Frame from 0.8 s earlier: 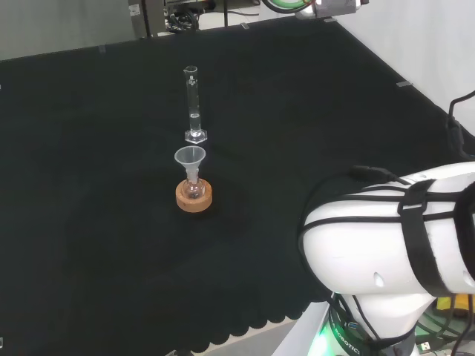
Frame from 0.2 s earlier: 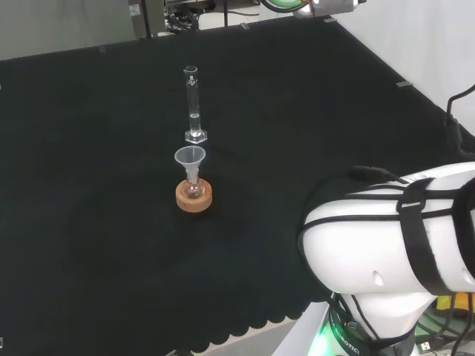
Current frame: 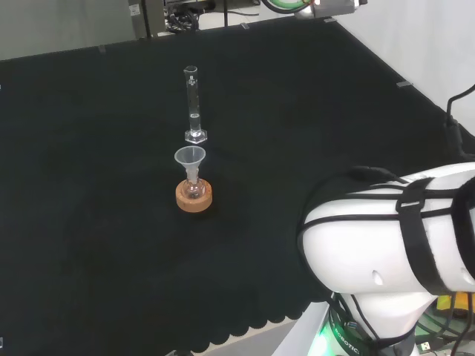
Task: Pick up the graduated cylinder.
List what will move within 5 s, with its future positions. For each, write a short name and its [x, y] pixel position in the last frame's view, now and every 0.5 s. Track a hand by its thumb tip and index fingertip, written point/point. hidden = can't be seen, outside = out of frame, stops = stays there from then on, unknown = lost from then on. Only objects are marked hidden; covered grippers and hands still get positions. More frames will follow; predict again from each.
five-fingered robot hand: outside outside outside [235, 56]/[247, 29] [220, 65]/[229, 36] [213, 85]/[217, 54] [215, 93]/[215, 61] [209, 102]/[206, 69] [200, 107]/[196, 74] [191, 107]/[191, 75] [186, 106]/[187, 77]

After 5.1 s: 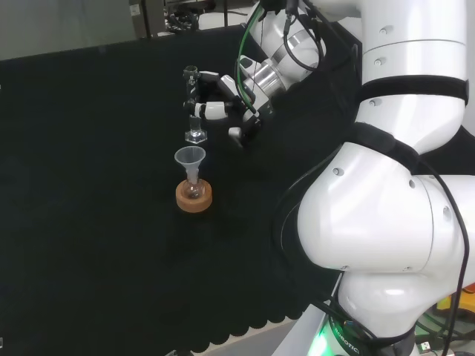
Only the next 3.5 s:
glass graduated cylinder: [194, 105] [194, 105] [194, 105] [194, 105] [194, 105] [196, 104] [203, 98] [210, 92]
five-fingered robot hand: [186, 106]/[186, 78] [185, 105]/[184, 80] [184, 105]/[181, 83] [184, 103]/[181, 83] [185, 104]/[179, 88] [184, 103]/[183, 91] [189, 99]/[189, 88] [195, 94]/[195, 82]

